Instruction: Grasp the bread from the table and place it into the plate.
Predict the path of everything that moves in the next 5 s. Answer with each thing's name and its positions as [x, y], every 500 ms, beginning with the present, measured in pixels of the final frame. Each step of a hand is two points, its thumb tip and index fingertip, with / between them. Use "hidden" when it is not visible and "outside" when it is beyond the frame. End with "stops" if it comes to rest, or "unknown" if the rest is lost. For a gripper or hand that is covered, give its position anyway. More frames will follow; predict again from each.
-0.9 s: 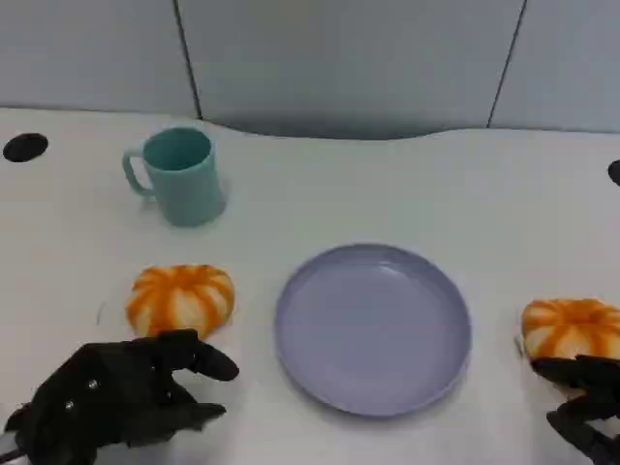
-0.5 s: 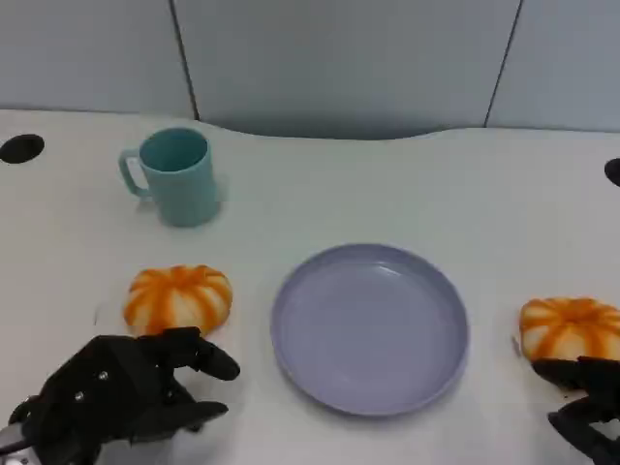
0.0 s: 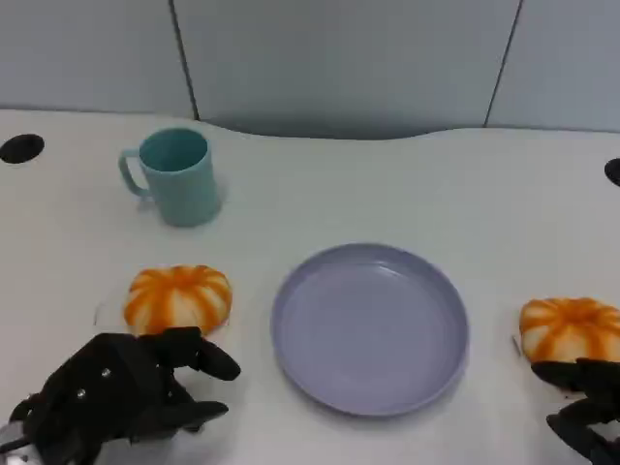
orange-striped bread roll: [179, 305] [179, 305] [179, 305] [179, 305] [181, 304] [181, 303] [177, 292] [179, 279] [180, 278] [189, 263] [219, 227]
left robot hand: [226, 408]/[237, 373] [192, 376]/[211, 312] [175, 356]/[201, 260] [179, 344]/[210, 258] [181, 334]/[212, 276] [184, 330]/[214, 279] [182, 314]/[211, 266] [183, 310]/[207, 258] [184, 311]/[205, 260] [181, 291]/[210, 248] [204, 252]/[241, 218]
right robot hand: [548, 419]/[533, 367] [531, 421]/[515, 367] [519, 421]/[503, 366] [520, 419]/[504, 364] [523, 422]/[506, 366] [524, 424]/[507, 367] [526, 426]/[508, 367] [528, 425]/[509, 367] [527, 423]/[508, 365] [523, 418]/[505, 361] [520, 414]/[503, 357]

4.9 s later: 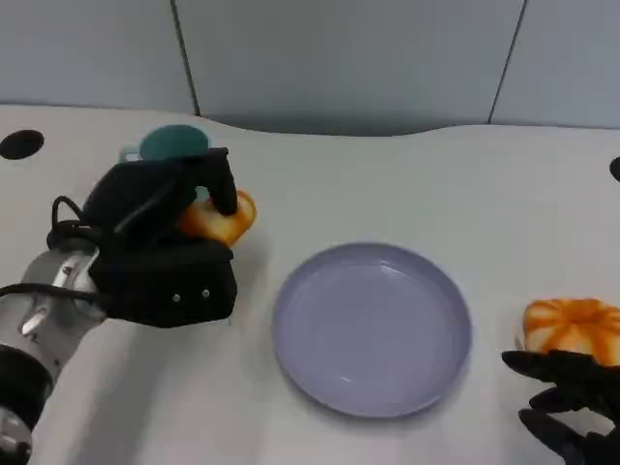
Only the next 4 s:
orange-striped bread roll: [207, 221] [268, 253] [328, 285] [357, 305] [357, 312] stops
purple plate: [372, 329] [372, 329] [372, 329] [373, 321] [374, 316] stops
left robot hand: [193, 246]/[229, 211] [250, 276]/[290, 248] [308, 305]/[351, 284] [329, 328]/[385, 304] [336, 349]/[416, 285] [315, 359]/[388, 279] [271, 362]/[315, 294] [227, 366]/[241, 308] [223, 381]/[214, 351]
right robot hand: [520, 414]/[503, 357] [518, 414]/[502, 358] [516, 414]/[501, 359] [514, 415]/[500, 361] [513, 416]/[499, 361] [514, 416]/[500, 361] [516, 418]/[501, 362] [518, 419]/[502, 363] [533, 423]/[517, 368]

